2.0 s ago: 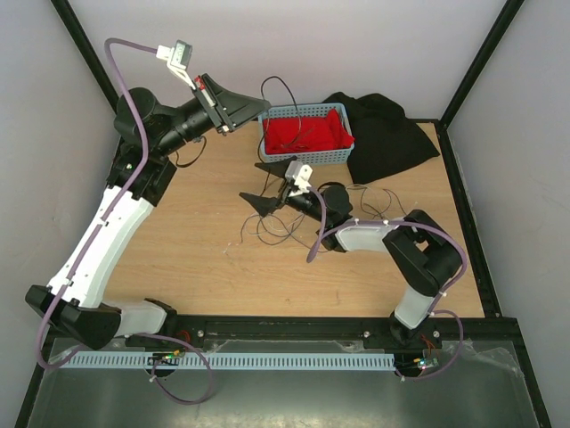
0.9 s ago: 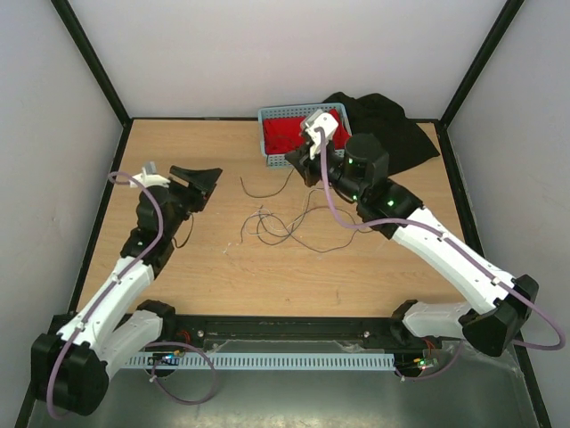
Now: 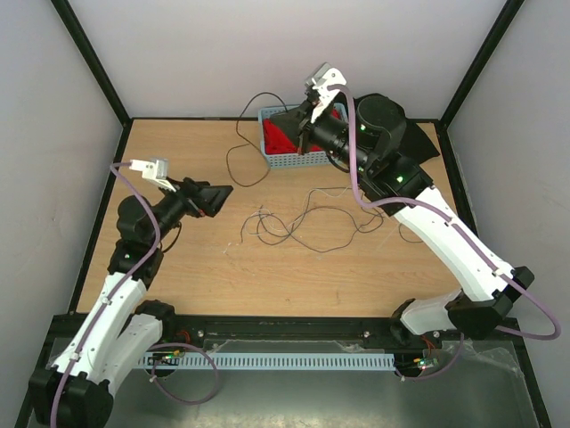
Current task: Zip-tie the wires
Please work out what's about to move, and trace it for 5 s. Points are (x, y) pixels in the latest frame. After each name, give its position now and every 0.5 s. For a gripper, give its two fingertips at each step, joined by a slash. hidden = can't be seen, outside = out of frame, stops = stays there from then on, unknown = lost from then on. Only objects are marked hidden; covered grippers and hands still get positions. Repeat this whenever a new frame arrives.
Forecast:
black wire: (248, 142) (256, 146) (267, 147) (275, 150) (281, 153) (279, 154) (278, 154) (290, 153) (296, 163) (304, 183) (312, 201)
robot's left gripper: (208, 182)/(230, 185) (218, 183)/(240, 192) (237, 191)/(255, 219) (254, 189)/(270, 222) (278, 186)/(293, 217) (268, 176)/(288, 205) (282, 188)/(285, 194) (262, 190)/(262, 191) (259, 194)/(260, 194) (258, 213)/(259, 213) (260, 221)/(260, 221)
robot's right gripper: (272, 116)/(272, 116) (268, 120)/(268, 120) (276, 118)/(276, 118) (284, 123)/(284, 123) (287, 129)/(287, 129) (288, 130)/(288, 130) (292, 129)/(292, 129) (344, 123)/(344, 123) (366, 161)/(366, 161) (372, 185)/(372, 185) (379, 199)/(379, 199)

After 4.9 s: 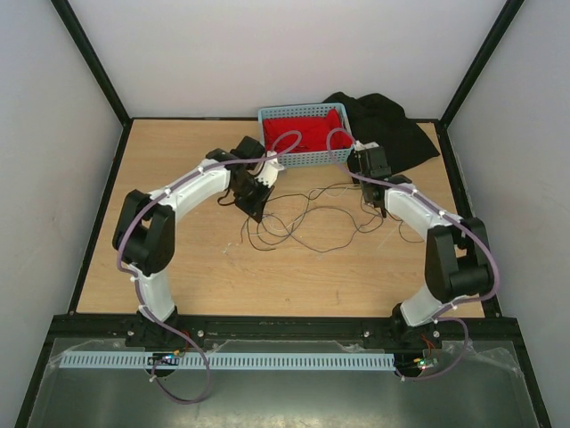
black wire: (312, 200) (314, 204) (316, 206) stops
robot's left gripper: (260, 221)/(260, 221) (260, 232)/(260, 232) (257, 235)/(259, 237) (252, 228)/(262, 235) (244, 198)/(259, 209) (219, 167)/(244, 178) (203, 180)/(228, 182) (209, 179)/(234, 184) stops
robot's right gripper: (378, 195)/(378, 195) (378, 206)/(378, 206) (376, 210)/(376, 210) (370, 192)/(379, 190) (363, 182)/(384, 178) (394, 188)/(416, 193) (410, 190)/(425, 196) (413, 195)/(423, 200) stops

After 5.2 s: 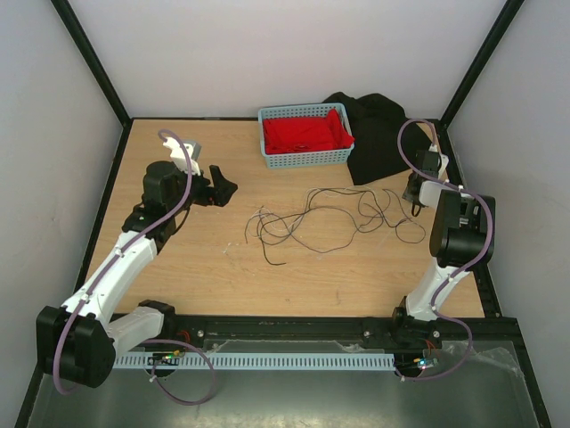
white zip tie: (396, 229) (396, 229) (396, 229) (396, 228) (398, 217) (383, 198) (364, 178) (334, 195) (331, 208) (328, 213) (327, 215)
robot's left gripper: (210, 180)/(235, 185) (210, 180)/(235, 185) (210, 180)/(235, 185) (210, 181)/(235, 185) (213, 181)/(237, 187) (227, 162)/(245, 171) (261, 171)/(271, 185) (294, 187)/(302, 205) (314, 191)/(313, 208) (331, 199)/(325, 220) (337, 209)/(334, 219)
robot's right gripper: (413, 198)/(419, 201) (413, 199)/(419, 202) (414, 200)/(418, 202) (417, 199)/(418, 199) (437, 162)/(438, 162) (470, 130)/(471, 131) (389, 136)/(390, 136) (339, 156)/(339, 156) (336, 167)/(336, 167) (334, 172)/(334, 172) (331, 174)/(331, 174)

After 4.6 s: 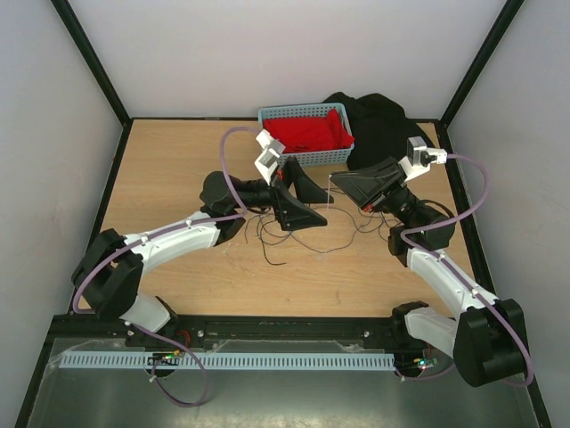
white zip tie: (328, 214) (327, 215) (325, 218) (322, 215) (320, 211) (319, 211) (315, 211) (308, 215) (303, 216) stops
robot's left gripper: (334, 200)/(328, 220) (337, 209)/(334, 219) (336, 213)/(336, 214) (328, 200)/(328, 200) (329, 198)/(329, 198) (328, 196)/(328, 198) (292, 175)/(292, 187) (299, 178)/(300, 188) (303, 182)/(303, 182) (302, 179)/(303, 182) (306, 183)/(307, 187)
robot's right gripper: (332, 174)/(332, 173) (331, 174)/(331, 174) (332, 175)/(332, 174) (327, 181)/(332, 167) (315, 186)/(321, 177) (314, 181)/(314, 181) (311, 177)/(311, 177) (293, 196)/(293, 196) (292, 197)/(292, 196) (294, 202)/(294, 202) (295, 200)/(295, 200)

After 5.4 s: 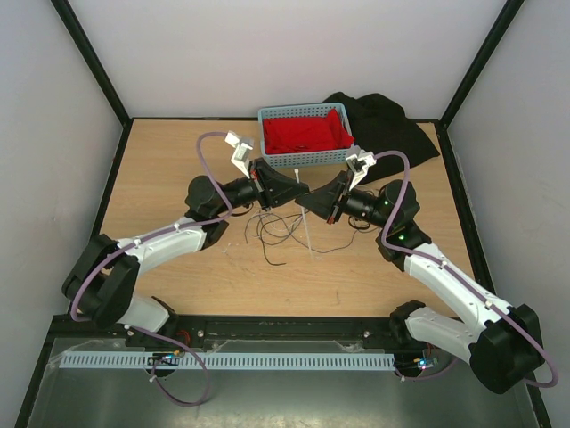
white zip tie: (304, 212) (290, 176) (283, 168) (277, 160) (268, 153) (251, 150) (262, 151) (277, 154) (286, 161) (290, 179) (292, 188)
robot's left gripper: (307, 185)/(307, 186) (291, 148)/(291, 148) (290, 133)/(290, 133) (278, 134)/(279, 134) (271, 133)/(271, 133) (254, 130)/(254, 130) (262, 128)/(262, 128) (282, 130)/(282, 131) (291, 139)/(291, 140) (296, 160)/(296, 160) (297, 177)/(297, 177)
robot's right gripper: (296, 198)/(296, 198) (312, 196)/(318, 191) (297, 240)/(314, 228) (279, 270)/(297, 258) (244, 258)/(263, 244) (226, 243)/(245, 228) (248, 240)/(268, 222) (293, 254)/(314, 238) (309, 270)/(331, 258) (309, 246)/(331, 236) (299, 226)/(322, 218)

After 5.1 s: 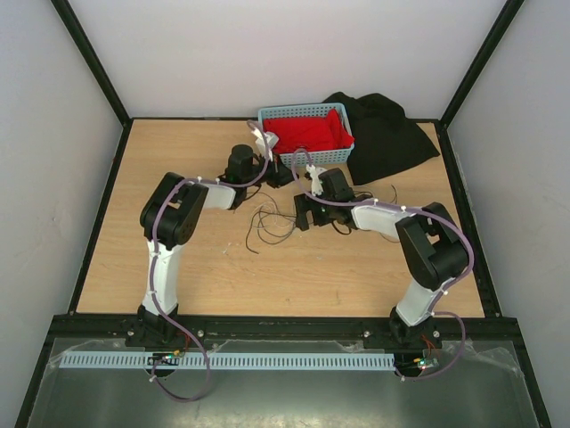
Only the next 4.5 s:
white zip tie: (292, 189) (293, 200) (294, 207) (295, 210) (296, 211) hidden hidden hidden hidden (292, 210)
robot's left gripper: (298, 176)/(298, 176) (296, 186)/(297, 187) (299, 197)/(299, 197) (302, 203)/(302, 203) (302, 205)/(302, 205) (301, 206)/(301, 206) (300, 207)/(300, 207) stops
robot's right gripper: (297, 224)/(319, 216) (299, 226)/(321, 217) (304, 254)/(321, 245) (302, 244)/(318, 234) (284, 256)/(300, 245) (276, 250)/(290, 241) (269, 242)/(283, 233) (265, 234)/(279, 223) (276, 246)/(289, 228) (291, 231)/(305, 209)

